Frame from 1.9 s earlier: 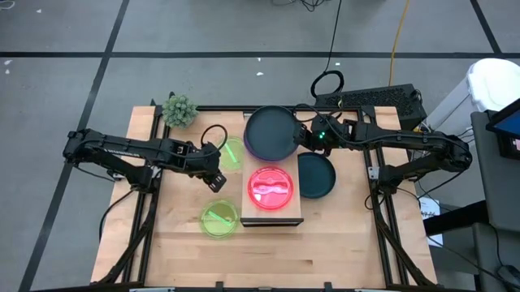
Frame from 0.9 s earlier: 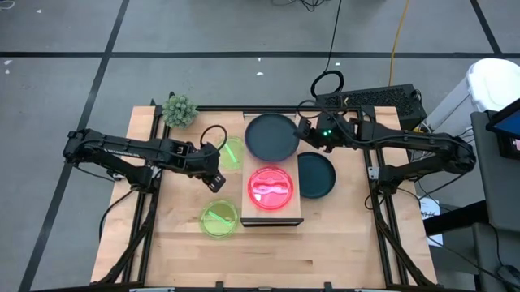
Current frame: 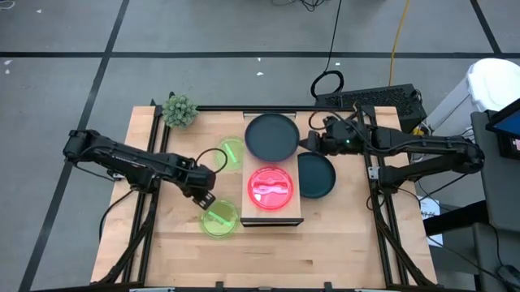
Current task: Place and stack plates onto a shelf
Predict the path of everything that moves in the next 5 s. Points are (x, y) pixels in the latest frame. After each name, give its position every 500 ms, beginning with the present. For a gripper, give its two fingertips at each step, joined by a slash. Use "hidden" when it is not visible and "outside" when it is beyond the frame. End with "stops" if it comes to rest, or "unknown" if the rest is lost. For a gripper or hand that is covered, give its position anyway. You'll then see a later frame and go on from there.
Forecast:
translucent green plate: (219, 218) (219, 218) (219, 218) (219, 218) (219, 218) (219, 219) (219, 219) (222, 220) (218, 221) (214, 221) (218, 202)
robot's left gripper: (198, 195)/(203, 199) (196, 200)/(204, 207) (195, 206)/(204, 213) (197, 213)/(203, 217) (198, 214)/(201, 215) (198, 214)/(202, 215) (200, 214)/(203, 215) (204, 213)/(204, 213) (204, 215)/(204, 215) (197, 211)/(197, 211) (202, 201)/(202, 201)
robot's right gripper: (297, 142)/(302, 144) (296, 158)/(301, 158) (296, 159)/(301, 160) (296, 159)/(301, 160) (296, 160)/(301, 160) (296, 160)/(301, 160) (296, 160)/(301, 160) (297, 160)/(301, 160) (297, 160)/(301, 160) (297, 161)/(302, 161) (300, 170)/(305, 169)

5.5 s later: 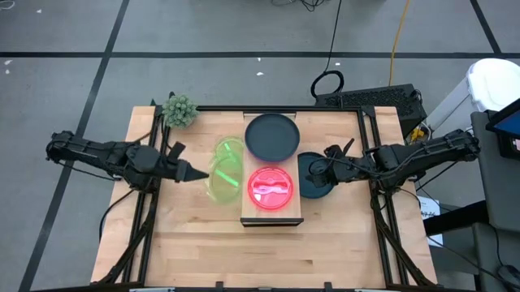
translucent green plate: (226, 178) (232, 164) (251, 167) (270, 170) (271, 172) (271, 177) (271, 182) (271, 184) stops
robot's left gripper: (209, 176)/(209, 176) (215, 161)/(215, 161) (231, 164)/(231, 164) (248, 166)/(248, 166) (250, 168)/(250, 168) (251, 174)/(251, 174) (250, 178)/(250, 178) (250, 178)/(250, 178) (248, 179)/(251, 179) (247, 178)/(251, 180) (240, 173)/(246, 176)
robot's right gripper: (306, 178)/(312, 176) (309, 178)/(315, 177) (311, 182)/(317, 180) (313, 185)/(320, 183) (317, 187)/(324, 185) stops

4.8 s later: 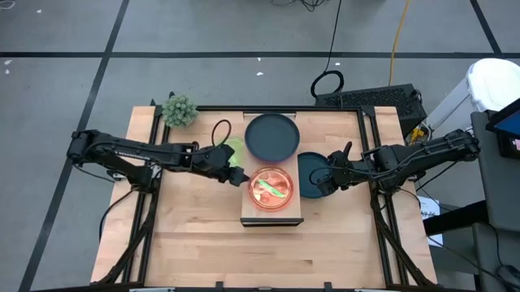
dark teal plate: (312, 175) (312, 175) (312, 175) (312, 175) (311, 175) (309, 177) (308, 177) (313, 172) (321, 164) (328, 156) (334, 146)
robot's left gripper: (243, 176)/(249, 178) (235, 171)/(241, 175) (230, 173)/(236, 177) (230, 169)/(236, 173) (227, 161)/(234, 165) (224, 159)/(232, 162) (222, 165)/(229, 169) (220, 170)/(227, 175) stops
robot's right gripper: (318, 187)/(324, 184) (321, 188)/(328, 187) (329, 188)/(337, 190) (328, 187)/(336, 190) (325, 186)/(332, 189) (327, 187)/(329, 188) (326, 186)/(326, 186) (331, 182)/(331, 182) (336, 175)/(336, 175) (346, 167)/(346, 167) (356, 156)/(356, 156)

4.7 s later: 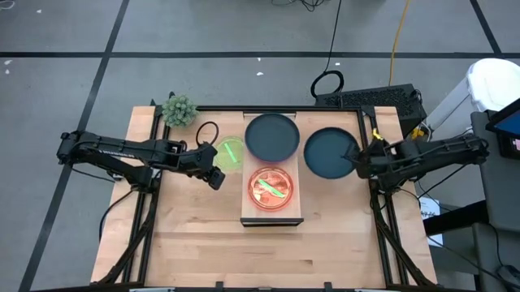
dark teal plate: (331, 152) (334, 138) (326, 127) (310, 117) (285, 105) (270, 118) (271, 126) (271, 131) stops
robot's right gripper: (353, 162)/(353, 162) (356, 151)/(356, 151) (349, 141)/(349, 141) (330, 131)/(330, 131) (307, 118)/(307, 118) (292, 125)/(292, 125) (293, 131)/(293, 131) (294, 137)/(294, 137) (293, 137)/(294, 137) (293, 136)/(293, 136) (295, 132)/(300, 134)

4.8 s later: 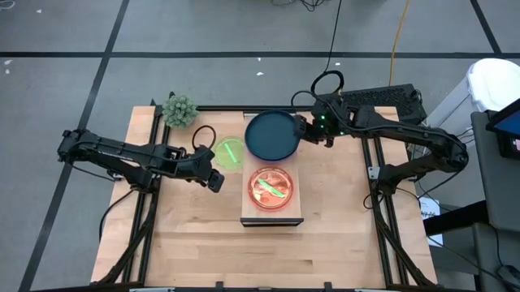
robot's left gripper: (216, 171)/(223, 176) (215, 172)/(222, 177) (209, 164)/(217, 167) (204, 156)/(212, 156) (206, 155)/(213, 153) (207, 156)/(214, 154) (210, 155)/(217, 153) (212, 155)/(218, 153) (212, 154)/(215, 154) stops
robot's right gripper: (293, 134)/(297, 136) (303, 130)/(308, 133) (307, 136)/(311, 136) stops

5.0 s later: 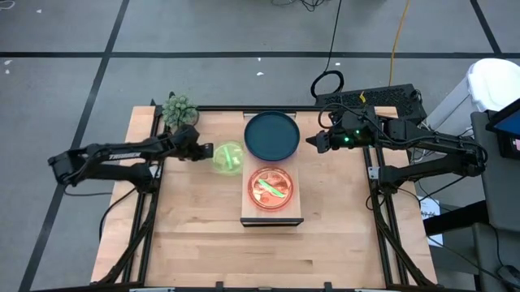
translucent green plate: (228, 157) (222, 153) (215, 149) (217, 146) (230, 145) (251, 160) (260, 169) (267, 176) (273, 183) stops
robot's left gripper: (211, 155)/(211, 155) (204, 148)/(204, 148) (198, 151)/(198, 151) (198, 145)/(198, 145) (210, 141)/(210, 141) (229, 157)/(229, 157) (250, 171)/(250, 171) (252, 177)/(252, 177) (253, 180)/(253, 180) (250, 182)/(251, 182) (248, 182)/(251, 182)
robot's right gripper: (306, 139)/(311, 138) (306, 139)/(311, 138) (307, 146)/(308, 146) (307, 156)/(307, 156) (308, 160)/(308, 160) (319, 155)/(319, 155) (323, 157)/(323, 157) (328, 157)/(328, 157) stops

